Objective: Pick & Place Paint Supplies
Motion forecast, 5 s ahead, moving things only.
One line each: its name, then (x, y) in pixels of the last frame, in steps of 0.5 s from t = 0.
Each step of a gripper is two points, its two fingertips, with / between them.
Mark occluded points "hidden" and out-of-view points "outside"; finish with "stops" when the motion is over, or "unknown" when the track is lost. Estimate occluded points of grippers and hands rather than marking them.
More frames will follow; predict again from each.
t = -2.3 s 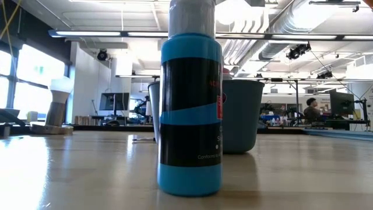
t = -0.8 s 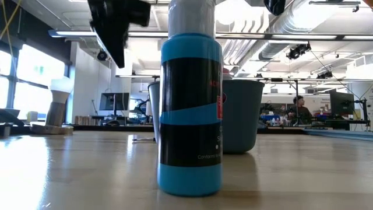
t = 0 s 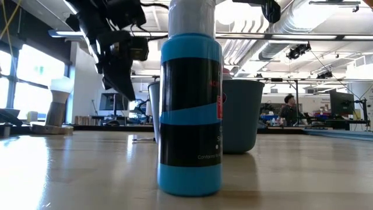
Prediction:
robot's left gripper: (131, 99)/(131, 99) (132, 113)/(132, 112) (132, 130)/(133, 129) (137, 130)/(139, 128) (134, 120)/(136, 120) (135, 136)/(136, 136) (134, 141)/(136, 142) (135, 142)/(135, 142) (133, 140)/(134, 140) (134, 140)/(134, 140) (137, 139)/(137, 139)

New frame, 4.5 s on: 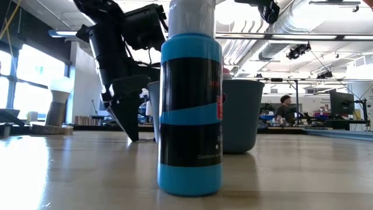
thin paintbrush: (147, 139) (146, 139) hidden hidden hidden (167, 9) hidden hidden hidden hidden hidden
robot's left gripper: (133, 140)/(133, 140) (137, 139)/(137, 139) (137, 128)/(137, 128) (131, 85)/(131, 85) (149, 33)/(149, 33) (159, 9)/(159, 9) (164, 8)/(164, 8) outside outside outside outside
robot's right gripper: outside outside outside (235, 7)/(235, 7) (227, 4)/(227, 4) outside outside (194, 14)/outside (192, 9)/outside (193, 9)/outside (193, 9)/(193, 8)

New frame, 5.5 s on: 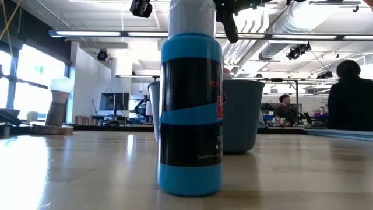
robot's left gripper: outside outside (177, 2)/outside (174, 8)/outside (174, 10)/outside (187, 8)/outside outside outside outside outside outside
robot's right gripper: (196, 16)/(196, 15) (196, 15)/(196, 14) (197, 14)/(197, 13) (210, 20)/(210, 20) outside outside outside outside outside outside outside

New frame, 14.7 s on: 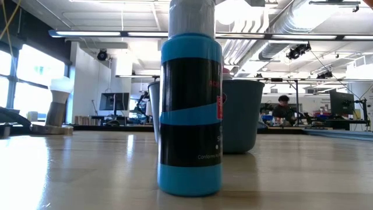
robot's left gripper: outside outside (16, 15)/outside (15, 15)/outside (0, 24)/outside outside outside outside outside outside outside

